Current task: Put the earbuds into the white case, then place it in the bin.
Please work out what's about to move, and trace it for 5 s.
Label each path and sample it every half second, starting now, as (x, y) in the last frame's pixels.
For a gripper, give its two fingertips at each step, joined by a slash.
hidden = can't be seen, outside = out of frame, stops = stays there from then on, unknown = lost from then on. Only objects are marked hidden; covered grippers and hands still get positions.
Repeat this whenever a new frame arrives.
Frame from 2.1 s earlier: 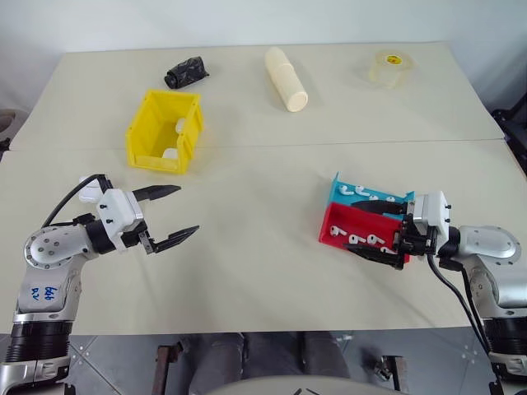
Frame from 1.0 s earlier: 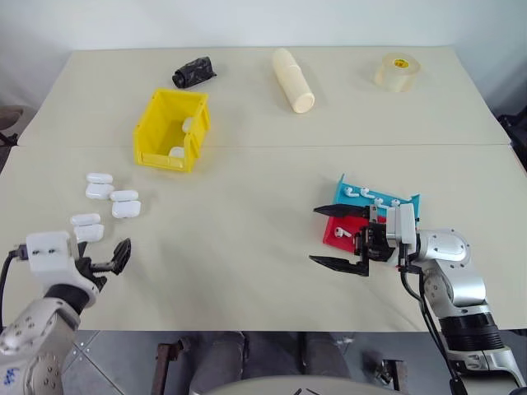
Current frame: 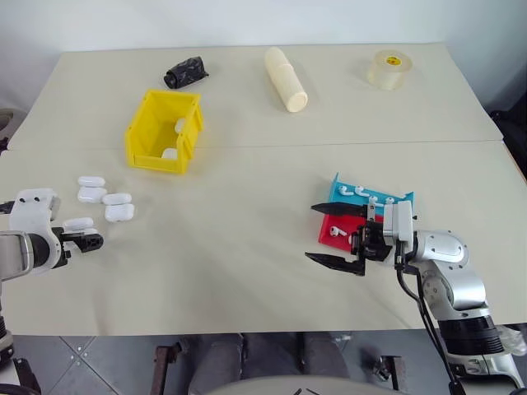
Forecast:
white earbud charging case: (82, 230) (80, 231) (79, 231) (131, 213) (190, 204) (265, 226) (293, 235) stops
white earbud: (393, 202) (393, 202) (393, 202) (399, 205) (403, 207) stops
left gripper: (59, 236)/(102, 239) (61, 235)/(100, 238) (60, 233)/(96, 237) (120, 210)/(148, 226) (185, 196)/(206, 224) (262, 210)/(275, 251) (291, 216)/(302, 261) stops
right gripper: (310, 207)/(305, 253) (310, 207)/(303, 252) (309, 206)/(301, 251) (325, 205)/(315, 248) (348, 208)/(334, 249) (396, 228)/(371, 267) (420, 235)/(397, 272) (403, 231)/(386, 266) (399, 239)/(384, 271) (398, 244)/(386, 272) (397, 248)/(388, 271)

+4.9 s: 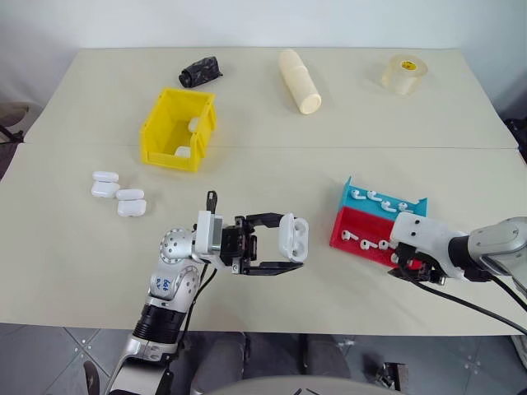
white earbud charging case: (294, 238) (294, 238) (294, 238) (294, 238) (294, 238) (291, 236) (288, 222) (289, 211) (288, 212) (286, 215) (286, 219)
white earbud: (397, 258) (397, 258) hidden hidden hidden (368, 245) (322, 198) (309, 190) (300, 195) (298, 198) (295, 211)
left gripper: (292, 219)/(304, 264) (292, 219)/(304, 264) (292, 219)/(305, 265) (292, 219)/(306, 264) (292, 218)/(306, 263) (289, 218)/(301, 262) (285, 208)/(298, 249) (287, 199)/(300, 239) (286, 202)/(299, 240) (283, 203)/(296, 243) (283, 207)/(296, 248)
right gripper: (397, 247)/(388, 272) (399, 250)/(389, 267) (400, 252)/(394, 266) (401, 253)/(396, 264) (400, 252)/(395, 264) (365, 236)/(361, 250) (317, 191)/(311, 205) (304, 182)/(297, 195) (296, 187)/(290, 200) (294, 190)/(288, 204) (303, 174)/(287, 215)

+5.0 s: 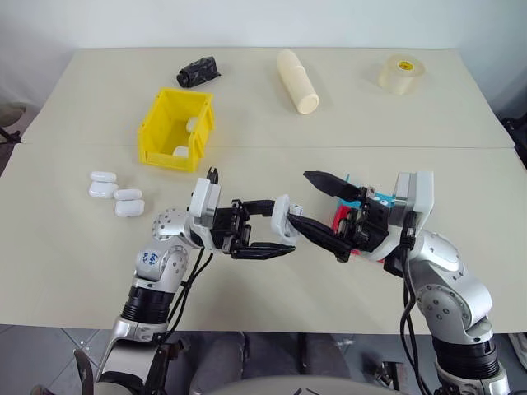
white earbud charging case: (286, 219) (282, 221) (283, 228) (287, 231) (290, 232) (290, 232) (290, 232) (290, 232) (294, 212) (294, 207) (293, 202)
white earbud: (295, 211) (289, 213) (289, 220) (293, 223) (295, 224) (295, 224) (295, 224) (295, 224) (298, 203) (298, 198) (298, 192)
white earbud: hidden hidden (403, 207) (403, 207) (404, 207) (406, 207) (403, 207) (402, 184) (329, 188) (319, 192) (309, 196)
left gripper: (283, 207)/(296, 248) (279, 206)/(290, 248) (281, 212)/(291, 253) (285, 216)/(295, 255) (287, 217)/(298, 256) (287, 217)/(298, 257) (287, 217)/(298, 258) (287, 216)/(299, 256) (291, 197)/(303, 236) (291, 195)/(304, 231) (291, 192)/(304, 225)
right gripper: (303, 174)/(287, 215) (363, 201)/(343, 240) (414, 206)/(396, 245) (413, 176)/(396, 210) (409, 188)/(401, 216) (403, 201)/(401, 216) (402, 201)/(400, 211) (399, 179)/(396, 190) (328, 184)/(322, 196) (318, 187)/(312, 200) (308, 190)/(302, 203)

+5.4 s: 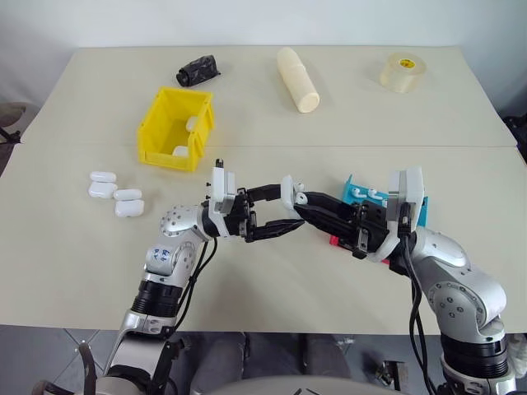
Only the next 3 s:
white earbud charging case: (293, 197) (291, 200) (289, 219) (281, 217) (217, 182) (152, 137) (169, 132)
left gripper: (291, 189)/(305, 221) (289, 190)/(300, 222) (289, 206)/(292, 236) (280, 205)/(284, 232) (211, 177)/(228, 192) (142, 138)/(170, 141) (151, 127)/(181, 129)
right gripper: (301, 193)/(294, 207) (305, 197)/(296, 223) (301, 209)/(300, 214) (295, 212)/(292, 219) (321, 196)/(309, 222) (343, 185)/(323, 225) (336, 185)/(316, 225)

